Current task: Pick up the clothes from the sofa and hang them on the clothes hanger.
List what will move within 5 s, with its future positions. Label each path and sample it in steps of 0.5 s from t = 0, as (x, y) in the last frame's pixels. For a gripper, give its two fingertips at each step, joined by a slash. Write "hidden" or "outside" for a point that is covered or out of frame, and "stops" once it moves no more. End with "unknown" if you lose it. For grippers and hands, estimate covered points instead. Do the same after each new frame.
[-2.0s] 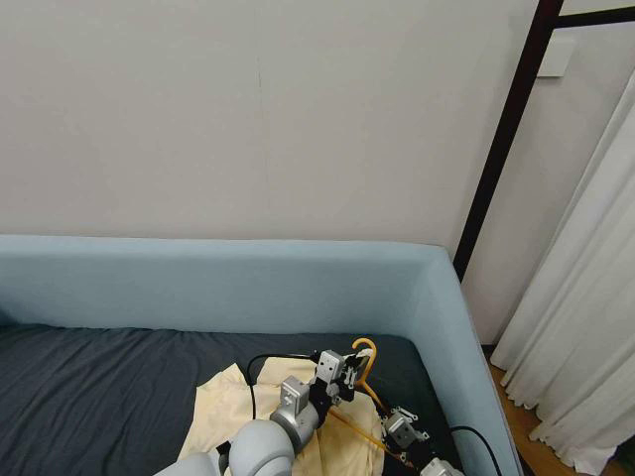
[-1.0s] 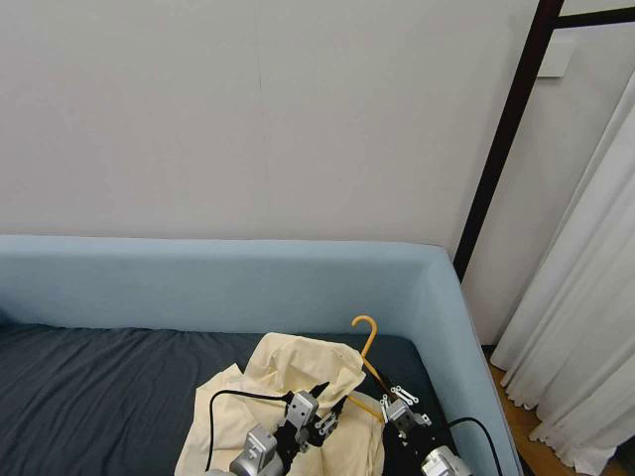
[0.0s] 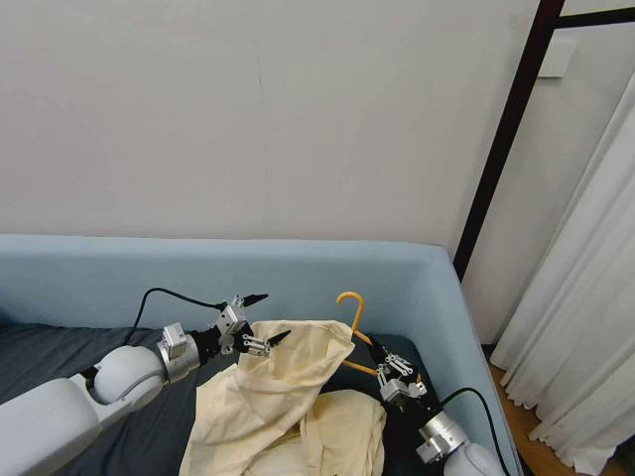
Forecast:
pale yellow hooded jacket: (285, 409) (284, 410) (284, 411) (284, 410) (283, 413) (281, 411) (279, 413) (275, 416) stops
orange plastic hanger: (342, 344) (341, 346) (340, 348) (340, 345) (341, 347) (336, 340) (313, 336) (288, 335) (280, 336) (285, 339) (288, 339)
robot's left gripper: (261, 294)/(285, 326) (292, 292)/(304, 328) (299, 313)/(302, 349) (313, 328)/(314, 350) (310, 344)/(310, 348) (309, 344)/(309, 346) (283, 341)/(284, 343) (256, 350)/(256, 351) (252, 354)/(252, 355) (257, 359)/(257, 359) (259, 358)/(259, 358)
robot's right gripper: (371, 343)/(369, 345) (369, 344)/(368, 345) (370, 344)/(369, 345) (371, 341)/(370, 342) (370, 344)/(369, 345) (369, 344)/(368, 346) (385, 347)/(366, 364) (371, 392)/(339, 416) (343, 411)/(312, 437) (318, 450)/outside (318, 468)/outside

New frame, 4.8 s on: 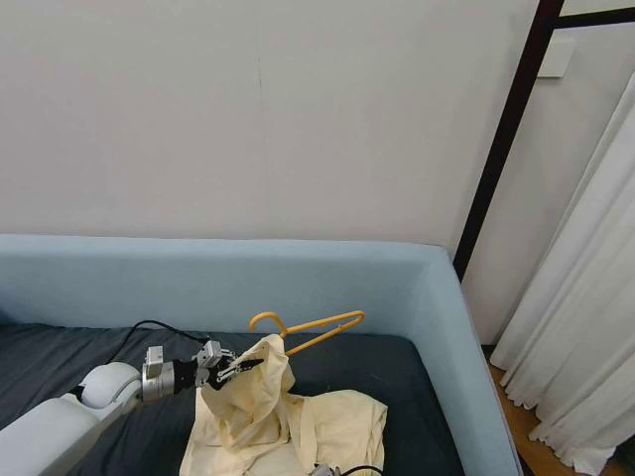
pale yellow hooded jacket: (277, 418) (277, 418) (277, 418) (277, 418) (277, 419) (278, 421) (280, 421) (282, 420) (286, 415) (289, 409) (292, 406)
orange plastic hanger: (289, 340) (288, 338) (292, 340) (293, 341) (294, 343) (293, 347) (283, 354) (275, 360) (273, 360) (271, 359) (285, 354)
robot's left gripper: (260, 359)/(260, 359) (258, 357)/(258, 358) (262, 359)/(262, 359) (264, 359)/(264, 360) (264, 359)/(265, 360) (266, 363)/(266, 364) (248, 359)/(249, 360) (236, 365)/(236, 366) (236, 359)/(236, 360) (236, 354)/(236, 355) (263, 361)/(263, 361)
robot's right gripper: (315, 467)/outside outside (316, 474)/outside outside outside outside (348, 423)/(348, 423) (374, 370)/(374, 370) (384, 335)/(384, 335) (387, 319)/(387, 319) (371, 313)/(371, 314)

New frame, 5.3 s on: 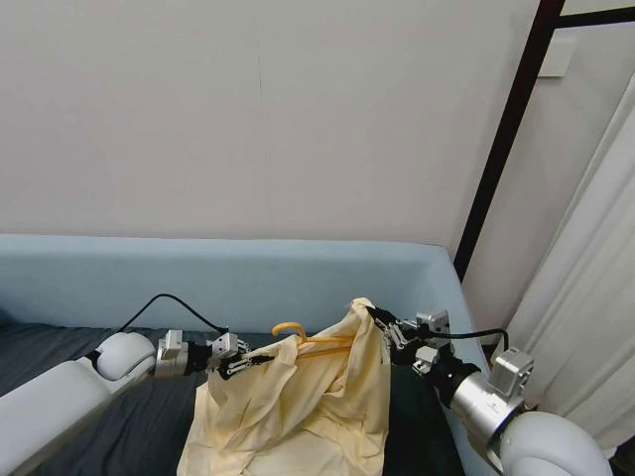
pale yellow hooded jacket: (294, 405) (304, 395) (319, 384) (327, 379) (326, 383) (326, 387) (326, 392) (331, 399) (332, 403) (332, 397) (338, 384)
orange plastic hanger: (299, 349) (327, 319) (350, 300) (355, 297) (352, 305) (351, 315) (349, 325) (355, 337) (357, 343) (360, 334) (366, 310)
robot's left gripper: (271, 355)/(271, 356) (298, 322)/(298, 322) (322, 315)/(323, 316) (318, 298)/(318, 298) (310, 295)/(310, 296) (306, 300)/(306, 301) (314, 316)/(314, 317) (322, 328)/(322, 329) (323, 333)/(323, 334) (325, 316)/(325, 322) (321, 272)/(327, 300)
robot's right gripper: (371, 309)/(371, 309) (363, 313)/(363, 313) (353, 320)/(353, 320) (363, 328)/(362, 330) (373, 332)/(352, 352) (412, 294)/(381, 330) (418, 322)/(394, 356) (409, 338)/(396, 357) (400, 352)/(397, 356) (399, 352)/(397, 355) (408, 333)/(405, 335)

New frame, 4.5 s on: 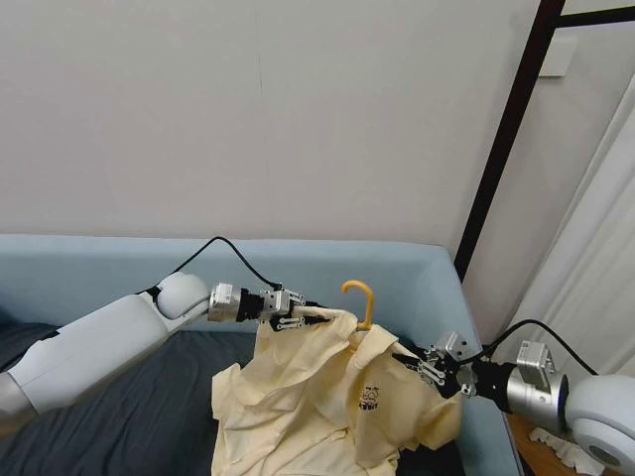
pale yellow hooded jacket: (332, 397) (338, 384) (346, 373) (358, 362) (369, 351) (374, 347) (373, 347) (368, 349) (362, 351) (357, 353) (355, 352)
orange plastic hanger: (360, 334) (366, 310) (373, 287) (380, 266) (387, 245) (388, 236) (384, 236) (379, 243) (374, 249) (369, 256) (368, 266)
robot's left gripper: (325, 316)/(325, 322) (321, 272)/(327, 300) (306, 264)/(328, 303) (313, 246)/(348, 268) (303, 241)/(339, 256) (287, 248)/(321, 259) (296, 250)/(323, 257) (304, 252)/(311, 254) (298, 245)/(299, 245) (285, 213)/(286, 213) (311, 198)/(311, 198)
robot's right gripper: (399, 352)/(397, 355) (408, 333)/(405, 335) (409, 299)/(406, 301) (418, 259)/(415, 260) (416, 258)/(413, 260) (416, 256)/(413, 258) (414, 256)/(410, 257) (410, 257)/(407, 259) (410, 262)/(406, 264) (409, 276)/(406, 278) (391, 290)/(388, 291)

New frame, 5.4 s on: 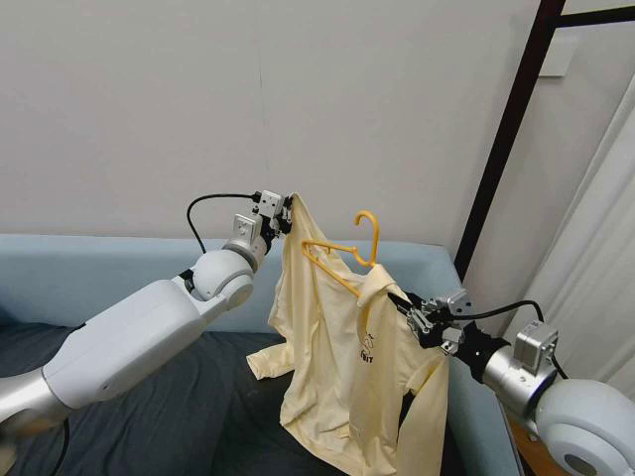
pale yellow hooded jacket: (353, 351) (353, 349) (353, 349) (365, 355) (377, 360) (386, 353) (394, 345) (412, 335) (470, 312) (528, 290) (543, 307)
orange plastic hanger: (367, 274) (374, 277) (375, 282) (386, 277) (395, 273) (403, 258) (411, 244) (432, 224) (503, 183) (573, 142) (612, 169)
robot's left gripper: (291, 198)/(291, 198) (295, 202)/(295, 202) (284, 199)/(284, 199) (351, 211)/(351, 211) (382, 234)/(383, 234) (367, 274)/(367, 274) (336, 297)/(348, 306) (251, 333)/(288, 349) (217, 401)/(260, 402) (218, 421)/(263, 422) (222, 430)/(266, 429)
robot's right gripper: (397, 292)/(394, 294) (404, 297)/(401, 299) (407, 297)/(404, 298) (414, 293)/(411, 294) (418, 290)/(415, 291) (417, 285)/(414, 285) (413, 278)/(410, 279) (450, 246)/(446, 247) (520, 190)/(515, 191) (618, 155)/(612, 156) outside

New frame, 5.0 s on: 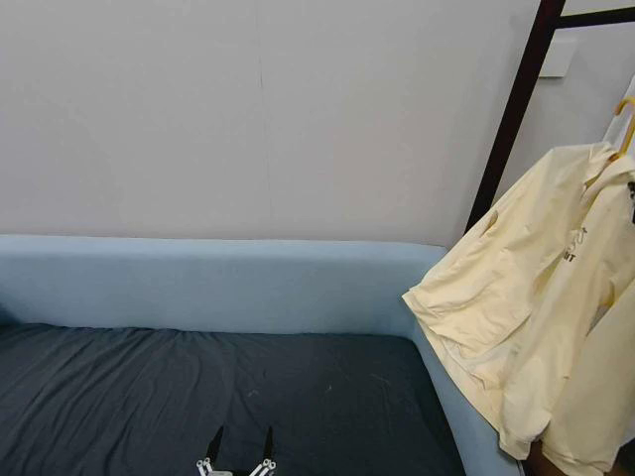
pale yellow hooded jacket: (543, 307) (561, 272) (557, 221) (551, 193) (545, 196) (536, 201) (523, 207) (514, 211) (511, 199) (510, 190) (511, 188)
orange plastic hanger: (612, 169) (631, 155) (613, 101) (598, 65) (594, 64) (588, 66) (576, 66) (571, 74) (558, 81) (554, 84) (555, 86)
robot's left gripper: (222, 430)/(266, 429) (235, 432)/(279, 432) (236, 433)/(280, 433) (240, 434)/(283, 435) (241, 425)/(285, 428) (232, 417)/(279, 422) (229, 415)/(276, 419) (223, 415)/(271, 418) (221, 415)/(269, 419) (201, 418)/(251, 418) (185, 422)/(236, 420)
robot's right gripper: outside outside (617, 116)/(612, 118) (628, 65)/(623, 68) (621, 61)/(615, 63) (595, 75)/(590, 77) (584, 73)/(579, 74) (576, 75)/(559, 79) (618, 58)/(564, 69) outside/(583, 74) (600, 326)/(542, 326)

